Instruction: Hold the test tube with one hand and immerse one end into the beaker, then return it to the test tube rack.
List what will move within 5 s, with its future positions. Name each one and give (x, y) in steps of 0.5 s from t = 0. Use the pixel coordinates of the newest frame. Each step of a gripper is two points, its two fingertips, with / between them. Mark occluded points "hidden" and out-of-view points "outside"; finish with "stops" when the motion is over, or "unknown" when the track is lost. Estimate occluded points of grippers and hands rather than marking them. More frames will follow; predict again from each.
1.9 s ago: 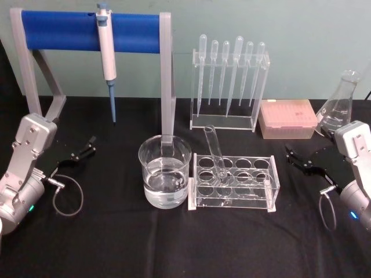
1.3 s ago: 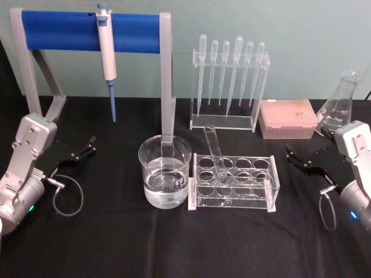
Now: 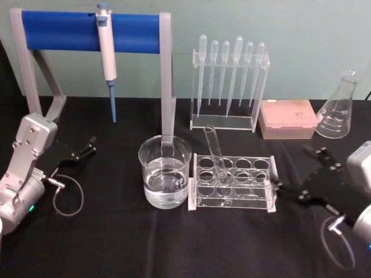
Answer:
glass test tube: (219, 164) (219, 164) (219, 164) (219, 164) (220, 164) (233, 142) (238, 126) stops
robot's right gripper: (270, 180)/(301, 152) (219, 176)/(245, 145) (198, 166)/(223, 136) (197, 159)/(217, 138) (204, 151)/(211, 144) (221, 126)/(228, 120) (228, 107)/(236, 102) stops

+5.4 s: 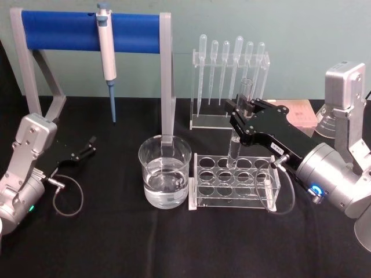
glass test tube: (239, 124) (239, 124) (239, 124) (239, 124) (239, 124) (234, 121) (221, 114) (208, 107) (193, 120) (177, 138) (164, 152)
robot's right gripper: (229, 107)/(237, 102) (229, 107)/(237, 102) (229, 107)/(237, 102) (229, 107)/(237, 102) (228, 107)/(237, 102) (229, 107)/(237, 102) (229, 107)/(237, 102) (201, 92)/(209, 87) (162, 89)/(170, 84) (153, 122)/(160, 117) (151, 141)/(158, 135)

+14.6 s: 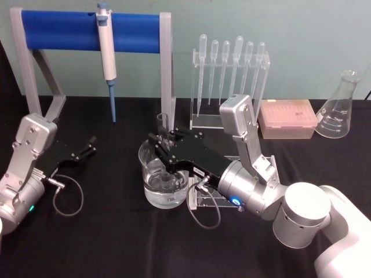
glass test tube: (165, 153) (165, 153) (165, 153) (165, 153) (165, 152) (170, 142) (194, 105) (230, 119) (234, 137) (229, 151) (225, 161)
robot's right gripper: (152, 140)/(159, 134) (152, 140)/(159, 134) (152, 140)/(159, 134) (152, 140)/(159, 134) (152, 140)/(159, 134) (152, 128)/(159, 123) (176, 84)/(184, 78) (225, 105)/(233, 99) (224, 122)/(232, 117) (216, 136)/(223, 131) (213, 148)/(219, 142)

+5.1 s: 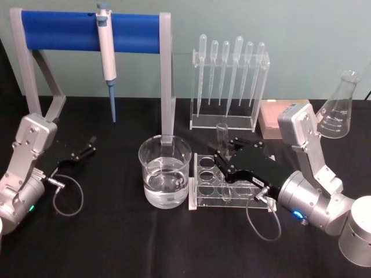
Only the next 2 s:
robot's right gripper: (212, 149)/(219, 143) (216, 164)/(236, 147) (272, 167)/(307, 151) (298, 166)/(335, 158) (298, 165)/(335, 157)

